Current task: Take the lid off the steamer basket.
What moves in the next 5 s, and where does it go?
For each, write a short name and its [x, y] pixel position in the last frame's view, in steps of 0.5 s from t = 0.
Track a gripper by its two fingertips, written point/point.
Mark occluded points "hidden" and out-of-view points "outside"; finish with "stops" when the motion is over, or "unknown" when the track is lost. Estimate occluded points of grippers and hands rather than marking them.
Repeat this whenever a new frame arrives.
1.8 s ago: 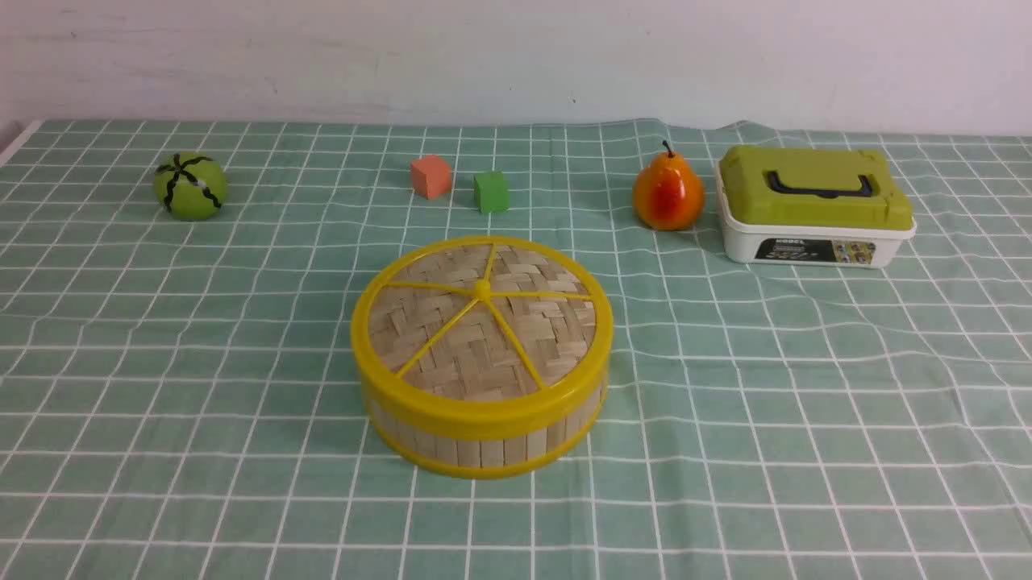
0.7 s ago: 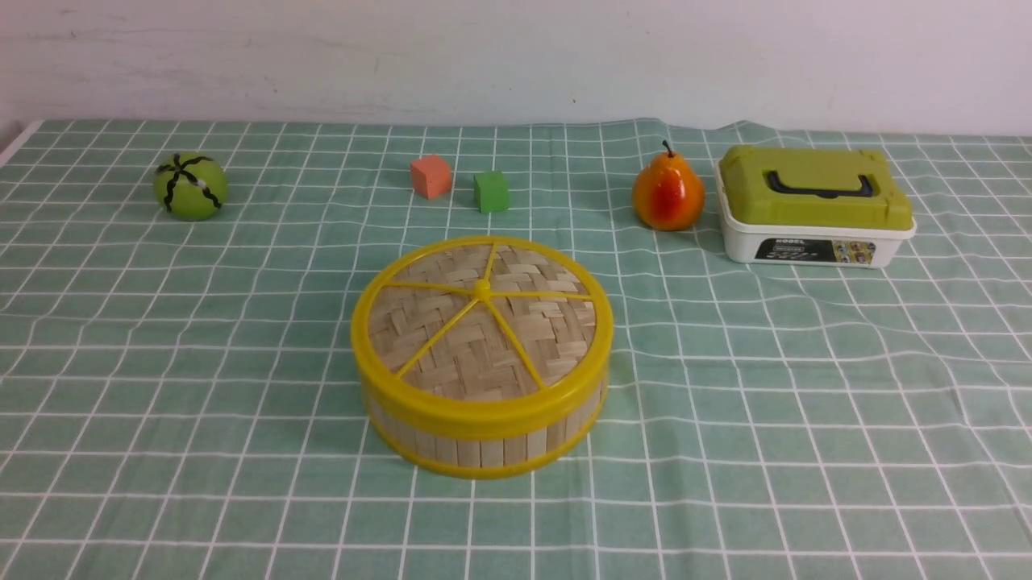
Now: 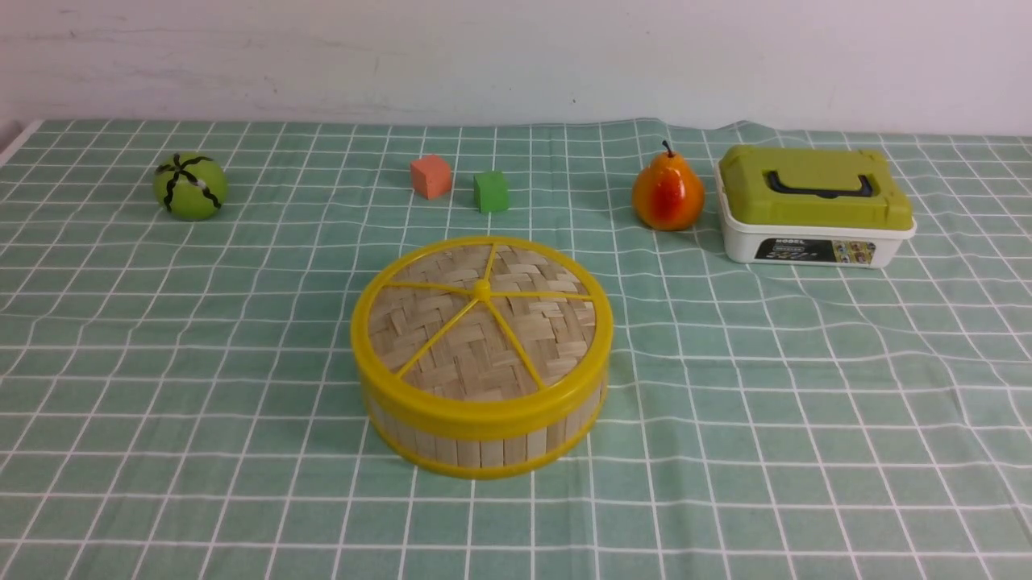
robot's left gripper: outside outside/[88, 566] outside [303, 457]/[303, 457] [444, 323]/[444, 323] [486, 266]/[513, 269] [466, 280]/[503, 285] [478, 282]/[498, 284] [474, 241]/[494, 243] [464, 281]/[505, 285] [468, 300]/[499, 304]

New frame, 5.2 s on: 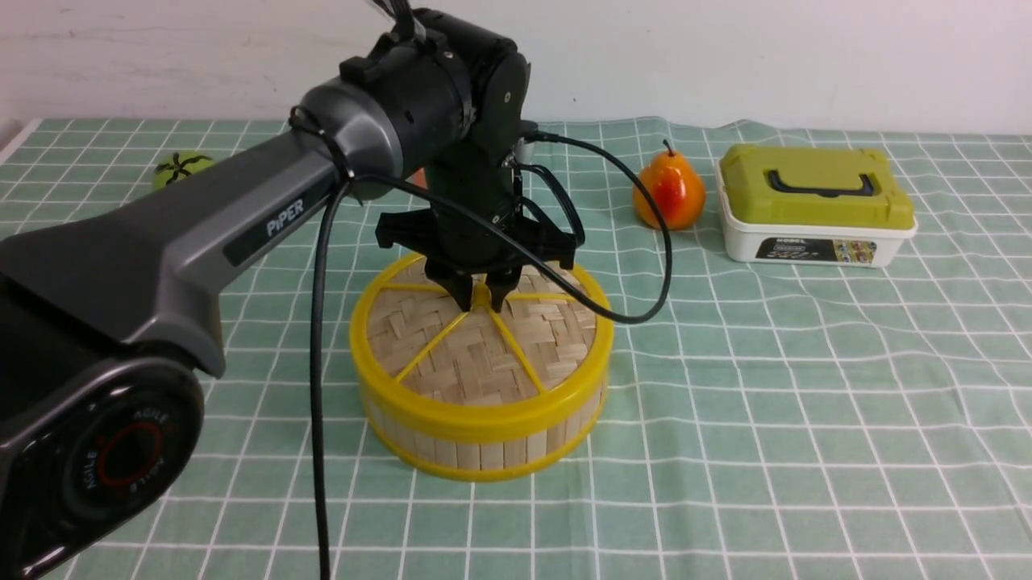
yellow-rimmed woven steamer lid: [482, 335] [479, 332] [282, 200] [144, 424] [203, 425] stops
robot's left gripper: [470, 299]/[498, 302] [475, 284]/[490, 286] [267, 141]/[287, 141] [121, 373]/[140, 370] [186, 382]/[206, 378] [150, 327]/[203, 315] [34, 284]/[34, 284] outside outside outside outside

